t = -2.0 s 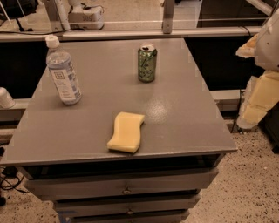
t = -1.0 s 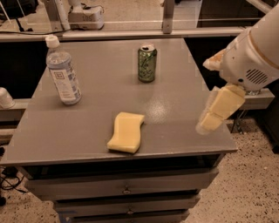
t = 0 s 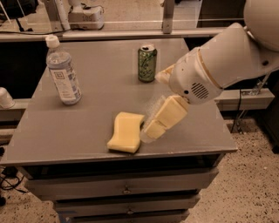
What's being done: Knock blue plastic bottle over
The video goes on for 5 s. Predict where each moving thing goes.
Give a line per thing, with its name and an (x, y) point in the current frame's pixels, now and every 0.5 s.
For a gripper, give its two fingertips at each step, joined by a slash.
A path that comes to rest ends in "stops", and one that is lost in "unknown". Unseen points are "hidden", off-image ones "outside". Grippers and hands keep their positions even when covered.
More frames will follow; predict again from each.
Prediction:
robot gripper: (145, 138)/(156, 77) (139, 137)/(151, 77) (121, 135)/(133, 76) (75, 131)/(94, 71) (39, 123)/(66, 64) (43, 116)/(70, 61) (51, 111)/(77, 59) (49, 106)/(77, 58) (41, 96)/(71, 56) (39, 88)/(65, 57) (48, 82)/(61, 62)

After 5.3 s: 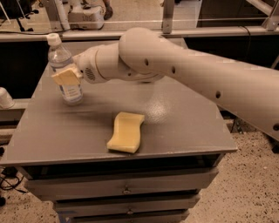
clear plastic bottle with blue label: (66, 72) (73, 55) (81, 54) (90, 61) (104, 84) (111, 96) (113, 101) (111, 101) (111, 100) (111, 98) (110, 97)
robot gripper: (53, 78)/(58, 66) (62, 63)/(66, 52) (73, 63)/(76, 53) (86, 71)/(87, 60) (103, 93)/(104, 80) (111, 106)/(111, 92) (113, 113)/(113, 96) (113, 117)/(109, 90) (114, 117)/(108, 83) (117, 112)/(112, 73) (136, 101)/(136, 61)

